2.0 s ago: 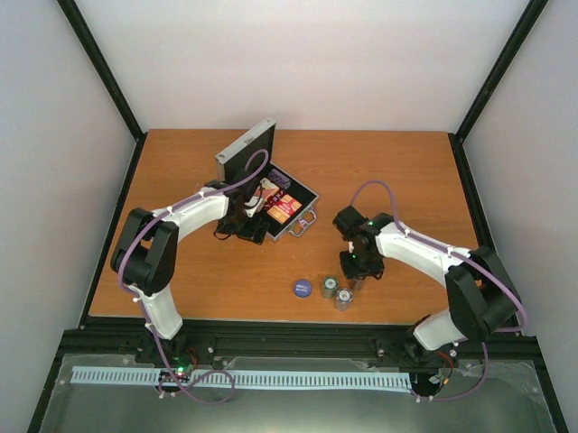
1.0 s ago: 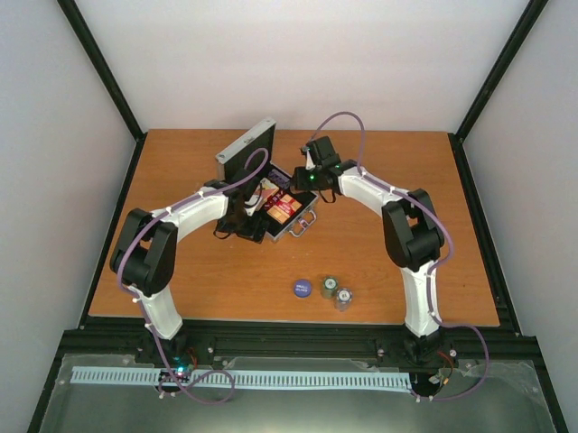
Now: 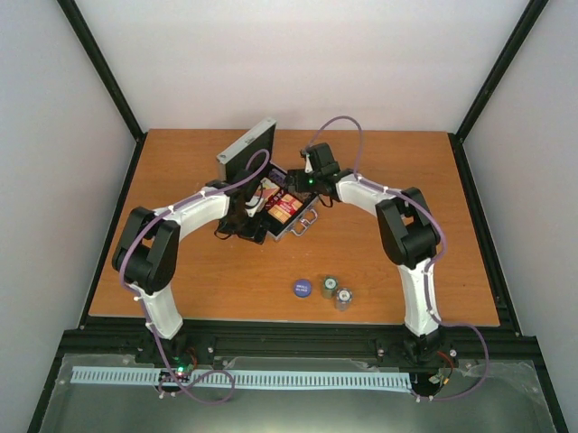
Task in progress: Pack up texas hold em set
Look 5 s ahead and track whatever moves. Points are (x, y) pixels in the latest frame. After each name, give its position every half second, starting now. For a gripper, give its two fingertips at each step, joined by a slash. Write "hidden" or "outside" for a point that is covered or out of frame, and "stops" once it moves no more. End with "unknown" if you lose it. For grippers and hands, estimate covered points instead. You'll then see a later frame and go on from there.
robot's left gripper: (235, 233)/(264, 241) (240, 222)/(269, 229) (233, 215)/(264, 221) (227, 212)/(259, 218) (224, 212)/(257, 218) (223, 209)/(256, 215) (222, 208)/(255, 215) (224, 213)/(256, 219) (225, 213)/(258, 219) (230, 212)/(262, 218) (227, 218)/(259, 224)
robot's right gripper: (286, 180)/(309, 180) (303, 207)/(333, 203) (312, 272)/(336, 259) (320, 286)/(337, 277) (321, 281)/(331, 275) (278, 216)/(289, 213) (247, 200)/(257, 200) (236, 194)/(249, 195) (249, 193)/(274, 192) (322, 269)/(350, 261) (334, 299)/(358, 291)

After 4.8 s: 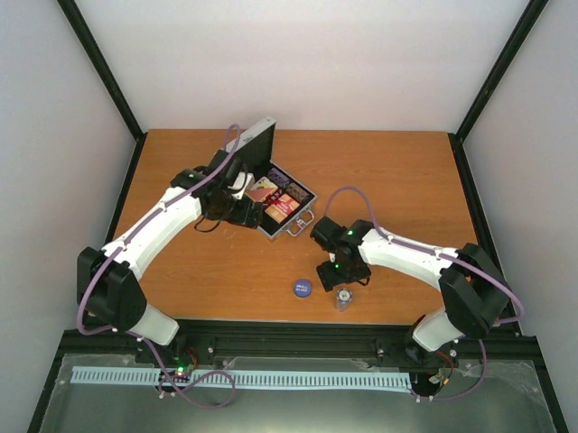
black and white poker chip stack: (343, 299) (345, 300) hidden hidden hidden hidden (266, 220) stops
robot's right gripper: (327, 285)/(353, 277) (337, 303)/(351, 298) (320, 248)/(333, 244) (266, 209)/(277, 208) (255, 206)/(266, 205) (250, 207)/(269, 205) (270, 215)/(300, 207) (293, 294)/(320, 274) (290, 297)/(314, 278) (290, 297)/(311, 280) (296, 296)/(309, 284)

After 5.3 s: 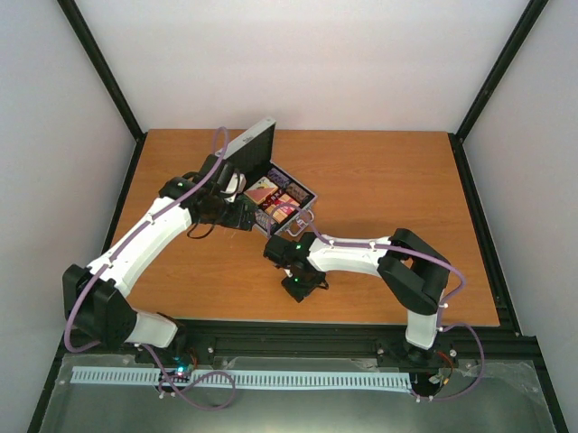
white dealer button: hidden (305, 288) (305, 288) (305, 288) (305, 288) (305, 288) (305, 288) (305, 288) (306, 288) (306, 286) (302, 275)
robot's right gripper: (297, 296)/(309, 285) (299, 290)/(311, 279) (289, 244)/(302, 236) (278, 202)/(292, 196) (275, 206)/(293, 198) (278, 201)/(303, 191) (295, 270)/(319, 254) (291, 290)/(313, 274) (294, 293)/(314, 278) (298, 290)/(311, 281) (293, 276)/(305, 267)

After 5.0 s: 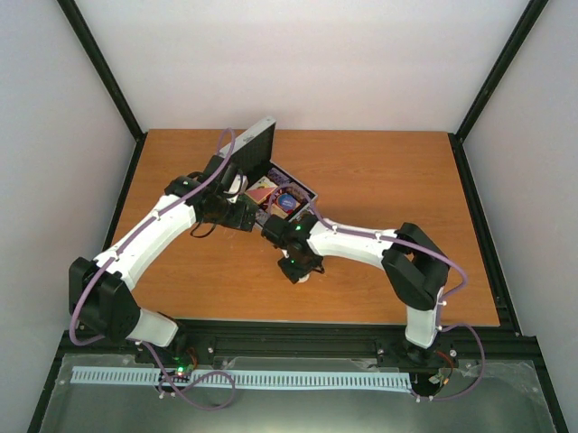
aluminium poker case with hinged lid: (266, 183) (266, 183) (266, 183) (266, 183) (266, 183) (266, 183) (267, 186) (270, 192) (272, 197) stops
white dealer button: (302, 275) (292, 251) (283, 227) (277, 212) (277, 212) (277, 212) (277, 212) hidden hidden hidden hidden
robot's left gripper: (221, 216)/(254, 222) (219, 215)/(252, 222) (218, 214)/(251, 220) (219, 188)/(254, 194) (203, 128)/(229, 126) (215, 134)/(231, 128) (243, 145)/(244, 145) (265, 183)/(278, 177) (261, 193)/(285, 183) stops
robot's right gripper: (293, 276)/(306, 267) (282, 228)/(295, 221) (269, 212)/(283, 205) (268, 201)/(291, 191) (299, 202)/(327, 194) (310, 199)/(340, 195) (318, 213)/(348, 210) (316, 215)/(344, 213) (294, 216)/(315, 215) (289, 224)/(309, 222) (286, 223)/(305, 218)

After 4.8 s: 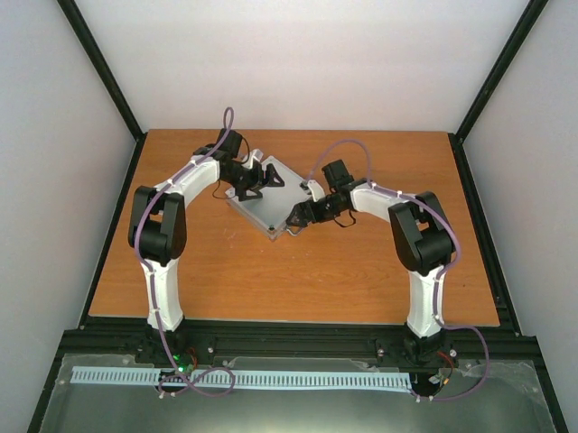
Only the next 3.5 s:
robot's right gripper: (287, 223)/(307, 219) (283, 223)/(301, 219) (285, 222)/(299, 222) (289, 217)/(300, 221) (296, 218)/(314, 218) (308, 220)/(308, 220) (300, 221)/(301, 221) (298, 220)/(299, 220)

